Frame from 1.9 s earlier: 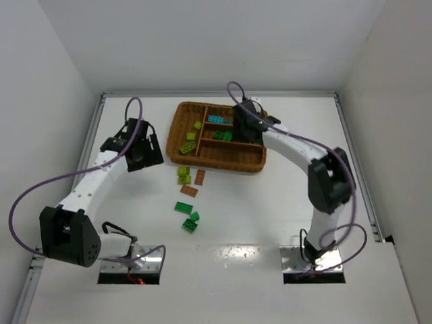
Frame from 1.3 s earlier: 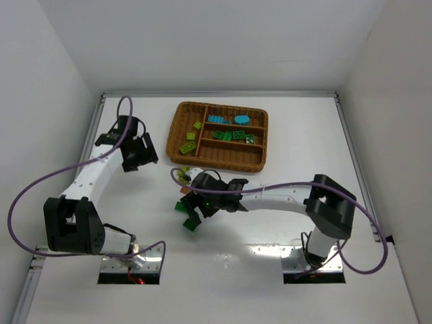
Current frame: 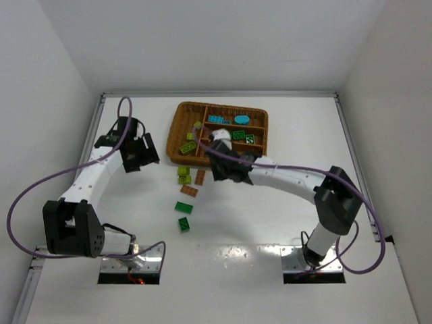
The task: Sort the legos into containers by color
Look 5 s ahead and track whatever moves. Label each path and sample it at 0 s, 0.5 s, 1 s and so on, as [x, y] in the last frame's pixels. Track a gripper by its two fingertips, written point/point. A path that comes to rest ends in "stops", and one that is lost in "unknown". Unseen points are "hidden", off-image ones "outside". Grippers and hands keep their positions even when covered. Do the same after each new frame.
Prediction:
small rounded green lego: hidden [221, 126] [218, 130] [216, 133] stops
short green lego brick: [184, 224] [184, 224] [184, 224] [184, 224] [183, 224] hidden hidden hidden [207, 131] stops
robot's right gripper: [217, 173]/[224, 171] [224, 119]/[231, 119] [220, 126]/[232, 126] [186, 212]/[204, 200] [181, 224]/[195, 213] [184, 221]/[190, 217] [208, 200]/[213, 198] [223, 129]/[228, 129] [213, 128]/[227, 127] [199, 184]/[213, 176] [188, 207]/[198, 194]

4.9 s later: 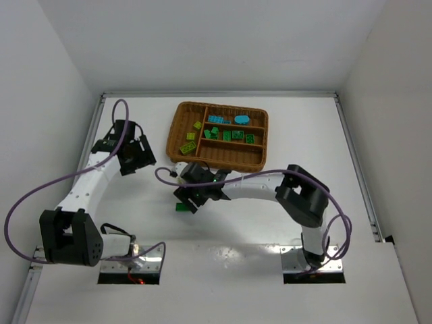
long green lego brick: [184, 207] [184, 208] [185, 211] [185, 212] hidden hidden hidden hidden [228, 137] [228, 137] hidden
robot's left gripper: [135, 171]/[153, 163] [128, 171]/[146, 162] [124, 170]/[140, 159] stops
robot's right gripper: [188, 207]/[198, 195] [183, 208]/[191, 198] [184, 210]/[190, 201] [181, 210]/[192, 198] [184, 215]/[190, 207] [208, 168]/[214, 165] [222, 136]/[228, 136] [224, 141]/[234, 141] [193, 185]/[209, 182] [195, 178]/[208, 176] [216, 184]/[222, 183]

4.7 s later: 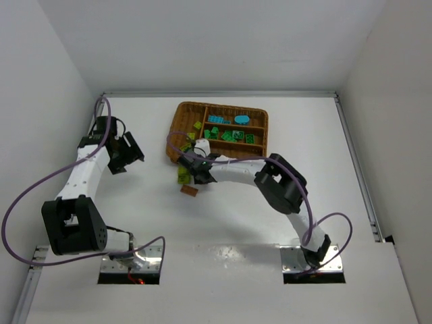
brown lego plate: [189, 191] [189, 191] [189, 191] [189, 191] hidden hidden hidden hidden [226, 155] stops
lime lego brick: [184, 180] [184, 180] [184, 180] [184, 180] hidden hidden [184, 178] [184, 178] [184, 178] [182, 178] [181, 163]
robot's left gripper: [126, 170]/[143, 160] [127, 170]/[143, 160] [127, 170]/[143, 160] [127, 169]/[144, 160] [127, 172]/[146, 161] [128, 172]/[147, 161] [147, 174]/[168, 167] [166, 180]/[188, 176] [170, 181]/[190, 179] [178, 179]/[190, 178] [175, 158]/[187, 156]
robot's right gripper: [203, 178]/[208, 177] [220, 172]/[226, 172] [218, 151]/[226, 150] [205, 167]/[222, 162] [188, 200]/[201, 188] [190, 190]/[195, 186] [221, 161]/[227, 159] [223, 150]/[236, 149] [234, 148]/[250, 147] [248, 150]/[265, 150] [250, 149]/[268, 149]

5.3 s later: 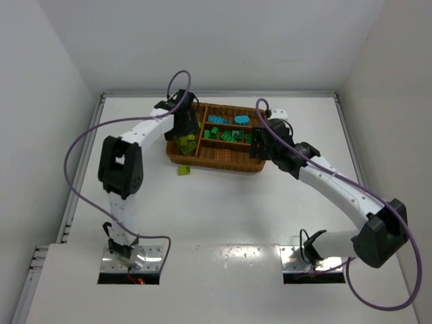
lime lego brick: [184, 170] [184, 170] [184, 171] [185, 172] [184, 173] [181, 173] [177, 173] [175, 174] [174, 159] [184, 140] [185, 141]
robot's left gripper: [174, 139]/[193, 134] [166, 161]/[188, 157] [171, 171]/[191, 168] [174, 172]/[195, 169] [176, 172]/[196, 169] [172, 175]/[188, 170] [169, 174]/[185, 167] [169, 175]/[181, 170] [167, 159]/[179, 154] [173, 132]/[191, 125] [163, 130]/[185, 123]
robot's right gripper: [254, 148]/[272, 149] [258, 155]/[276, 155] [258, 156]/[276, 156] [258, 156]/[276, 156] [257, 156]/[275, 157] [256, 157]/[274, 157] [256, 158]/[274, 158] [256, 158]/[273, 158] [256, 158]/[273, 158] [261, 158]/[279, 159] [260, 160]/[285, 162]

